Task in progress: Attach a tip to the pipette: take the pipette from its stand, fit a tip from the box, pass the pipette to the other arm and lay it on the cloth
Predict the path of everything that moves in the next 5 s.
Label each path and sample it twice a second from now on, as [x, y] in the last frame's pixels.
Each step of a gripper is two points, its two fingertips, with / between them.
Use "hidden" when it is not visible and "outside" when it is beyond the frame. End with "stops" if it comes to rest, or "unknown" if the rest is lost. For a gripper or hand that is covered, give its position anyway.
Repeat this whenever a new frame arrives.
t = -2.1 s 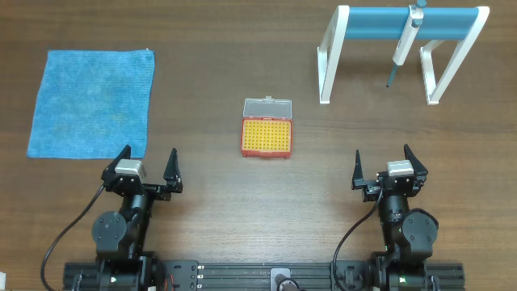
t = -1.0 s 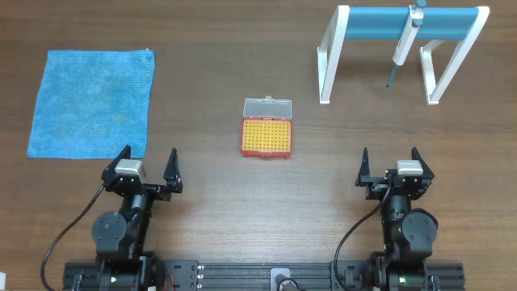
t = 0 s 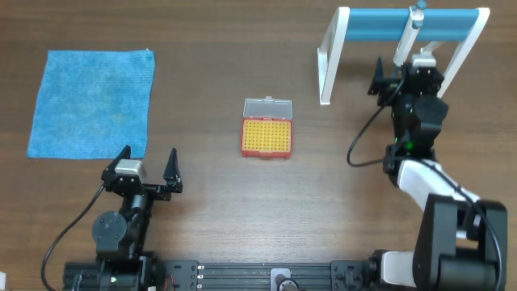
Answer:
white and blue pipette: [407, 41] [408, 41] [409, 39] [367, 66] [285, 110] [261, 110] stops
robot's right gripper: [382, 50]/[424, 51] [396, 38]/[401, 38] [394, 37]/[400, 37] [383, 46]/[389, 46] [253, 120]/[258, 115] [241, 103]/[245, 99] [249, 104]/[253, 101] [245, 101]/[249, 97] stops

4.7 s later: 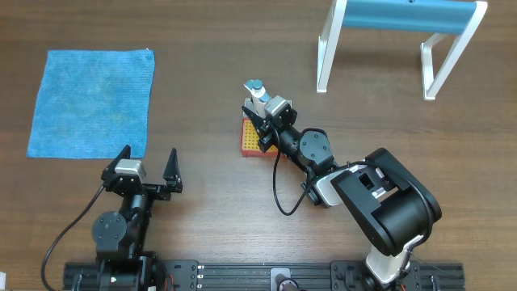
white and blue pipette: [262, 107] [262, 107] [260, 105] [265, 110] [262, 136] [263, 132] [262, 130] [238, 129] [153, 110] [68, 91] [76, 93]
robot's left gripper: [130, 147]/[173, 149] [130, 147]/[173, 149] [130, 147]/[173, 149] [130, 147]/[173, 149] [130, 147]/[173, 149] [142, 147]/[181, 151] [213, 113]/[213, 125] [267, 122]/[263, 137] [191, 138]/[194, 135] [58, 67]/[65, 66] [81, 78]/[105, 76]
robot's right gripper: [245, 105]/[249, 101] [245, 105]/[249, 102] [244, 106]/[248, 102] [249, 106]/[253, 102] [243, 147]/[247, 142] [239, 147]/[243, 144] [236, 152]/[239, 149] [228, 159]/[230, 155] [292, 134]/[301, 131] [352, 139]/[384, 153] [338, 141]/[369, 153]

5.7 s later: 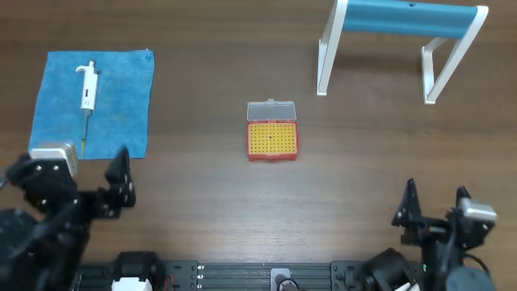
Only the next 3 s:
robot's left gripper: [71, 147]/[126, 146] [136, 182]/[173, 179] [120, 149]/[159, 146] stops
robot's right gripper: [410, 179]/[456, 186] [401, 186]/[447, 192] [400, 186]/[446, 192] [371, 143]/[412, 142] [364, 150]/[403, 148] stops

